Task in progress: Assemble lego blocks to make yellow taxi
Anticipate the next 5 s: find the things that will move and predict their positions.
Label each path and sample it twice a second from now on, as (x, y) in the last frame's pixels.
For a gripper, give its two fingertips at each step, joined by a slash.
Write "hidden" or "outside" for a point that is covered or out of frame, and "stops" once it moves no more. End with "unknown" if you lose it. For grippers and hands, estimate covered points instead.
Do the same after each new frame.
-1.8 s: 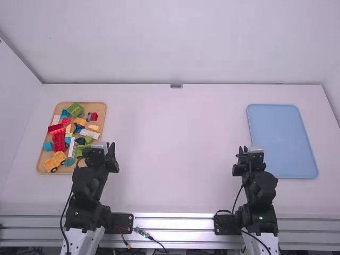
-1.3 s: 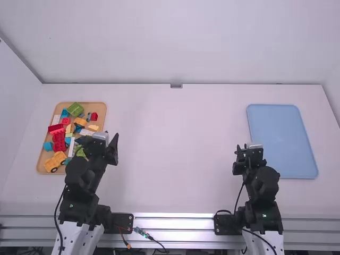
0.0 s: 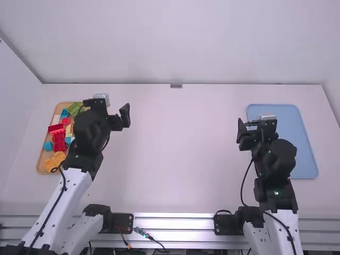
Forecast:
robot's left gripper: (104, 105)/(128, 105) (100, 108)/(123, 104) (93, 113)/(116, 106) (76, 113)/(99, 102) (45, 127)/(69, 115) (35, 139)/(59, 130) (31, 133)/(56, 135) (49, 147)/(67, 155) (47, 149)/(62, 158) (49, 154)/(63, 163) (53, 156)/(65, 166)
robot's right gripper: (240, 119)/(257, 117) (226, 101)/(251, 95) (219, 90)/(246, 84) (211, 87)/(236, 77) (207, 90)/(229, 81) (207, 88)/(229, 79) (207, 87)/(229, 79) (207, 87)/(229, 79) (206, 87)/(228, 79) (203, 88)/(225, 79) (203, 87)/(226, 78)

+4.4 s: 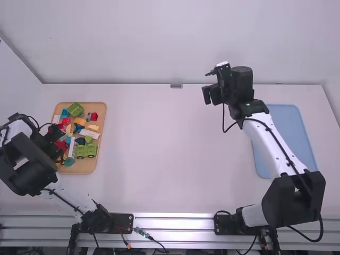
robot's left gripper: (46, 151)/(61, 161) (52, 155)/(65, 165) (50, 156)/(64, 167) (52, 154)/(64, 167) (53, 155)/(62, 168) (54, 155)/(61, 165) (53, 154)/(63, 164) (51, 153)/(61, 165) (51, 153)/(58, 166) (51, 154)/(58, 166) (49, 156)/(57, 169)
robot's right gripper: (203, 88)/(226, 79) (203, 88)/(226, 79) (200, 87)/(222, 78) (196, 87)/(218, 77) (194, 87)/(216, 77) (194, 86)/(216, 75) (194, 86)/(216, 75) (194, 86)/(216, 75) (191, 86)/(213, 75) stops

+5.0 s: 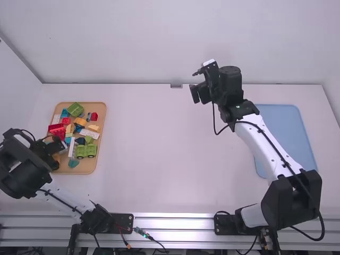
yellow lego car base: (51, 161) (52, 160) (52, 158) (52, 157) (54, 155) (56, 148) (61, 132) (98, 108) (146, 114) (163, 133) (167, 149)
robot's left gripper: (49, 156)/(57, 169) (47, 155)/(55, 166) (47, 152)/(57, 164) (50, 153)/(57, 162) (51, 152)/(58, 161) (58, 151)/(64, 159) (57, 131)/(64, 138) (95, 102)/(102, 110) (146, 106)/(149, 117) (163, 132)/(163, 144) (170, 143)/(171, 155)
robot's right gripper: (191, 85)/(212, 74) (190, 84)/(212, 73) (191, 84)/(213, 73) (191, 85)/(212, 74) (191, 85)/(212, 74) (191, 85)/(212, 74) (191, 85)/(212, 74) (195, 84)/(218, 74) (204, 87)/(227, 79) (228, 88)/(252, 85) (232, 88)/(255, 85)

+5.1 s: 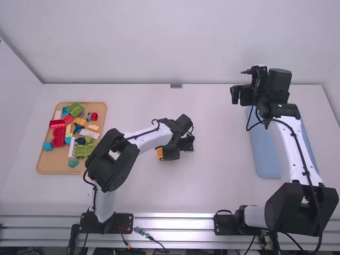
yellow lego car base: (167, 152) (169, 158) (169, 160) stops
robot's left gripper: (170, 146)/(171, 158) (172, 150)/(173, 162) (173, 152)/(173, 164) (173, 152)/(174, 165) (172, 152)/(173, 169) (167, 147)/(167, 168) (130, 109)/(139, 129) (72, 113)/(94, 112) (59, 116)/(79, 110) (58, 121)/(70, 119) (65, 129)/(75, 128)
robot's right gripper: (231, 88)/(255, 85) (231, 89)/(255, 86) (231, 90)/(255, 87) (231, 90)/(254, 86) (231, 90)/(254, 86) (230, 90)/(254, 86) (229, 91)/(253, 86) (227, 91)/(251, 86) (222, 91)/(245, 86) stops

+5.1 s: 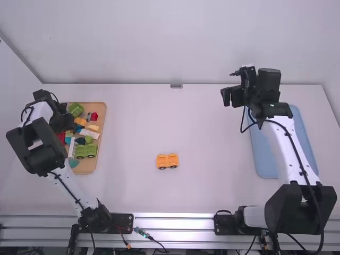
robot's left gripper: (63, 130)/(74, 128) (62, 130)/(73, 129) (64, 130)/(73, 129) (66, 133)/(76, 132) (66, 134)/(76, 132) (67, 133)/(76, 131) (68, 132)/(74, 130) (68, 131)/(73, 130) (69, 132)/(73, 131) (64, 124)/(68, 123) (96, 110)/(100, 111)
robot's right gripper: (222, 90)/(244, 85) (210, 96)/(230, 87) (208, 98)/(228, 87) (208, 98)/(228, 87) (208, 98)/(228, 87) (208, 99)/(228, 87) (208, 99)/(228, 88) (208, 100)/(228, 88) (208, 100)/(228, 88) (208, 99)/(228, 87) (202, 100)/(220, 88)

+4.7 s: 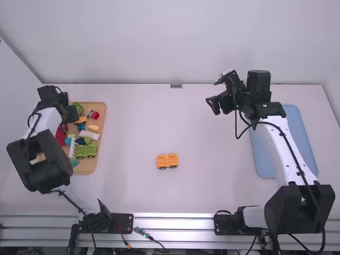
robot's left gripper: (67, 118)/(71, 117) (119, 110)/(123, 112) (139, 115)/(142, 119) (150, 122)/(152, 126) (154, 119)/(155, 123) (160, 120)/(162, 124) (161, 119)/(163, 123) (161, 120)/(163, 124) (163, 119)/(164, 124) (162, 116)/(166, 126) (158, 115)/(167, 137)
robot's right gripper: (207, 99)/(226, 88) (197, 99)/(213, 89) (184, 111)/(194, 107) (168, 122)/(177, 115) (163, 127)/(169, 118) (161, 127)/(167, 119) (162, 126)/(167, 120) (161, 125)/(165, 120) (161, 124)/(165, 120) stops

